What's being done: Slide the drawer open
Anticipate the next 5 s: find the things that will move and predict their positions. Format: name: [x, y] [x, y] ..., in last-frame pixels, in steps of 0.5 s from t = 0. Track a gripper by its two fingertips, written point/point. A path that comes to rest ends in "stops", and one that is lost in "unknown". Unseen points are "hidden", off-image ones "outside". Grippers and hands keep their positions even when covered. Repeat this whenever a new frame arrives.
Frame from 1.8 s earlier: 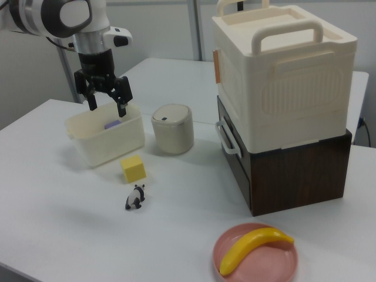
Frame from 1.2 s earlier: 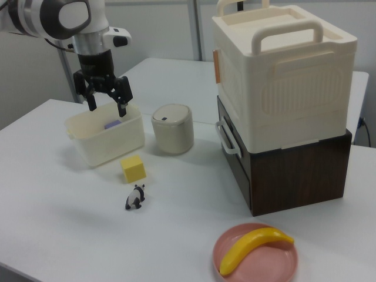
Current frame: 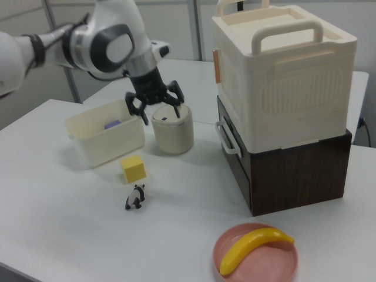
black two-finger gripper: [147, 125]/[179, 118] [161, 136]/[192, 125] [177, 144]/[207, 130] [193, 148]/[222, 133] [197, 149]/[224, 135] [200, 150]/[227, 136] [204, 148]/[227, 136] [208, 147]/[228, 136] [211, 145]/[227, 136] [214, 143]/[225, 137] [215, 142]/[223, 138]

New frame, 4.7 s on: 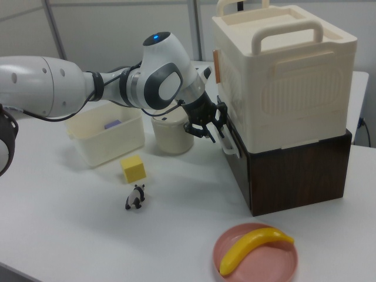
wooden drawer with white handle: [233, 142] [233, 142] [232, 142] [228, 144] [220, 146] [214, 147] [213, 147] [212, 147] [209, 148] stops
black two-finger gripper: [214, 142]/[224, 137] [215, 142]/[223, 138] [216, 141]/[222, 138] [206, 143]/[211, 140] [190, 145]/[196, 143] [182, 146]/[188, 144] [176, 148]/[187, 143] [166, 151]/[184, 142] [156, 149]/[174, 142] [129, 141]/[153, 137] [100, 130]/[132, 129]

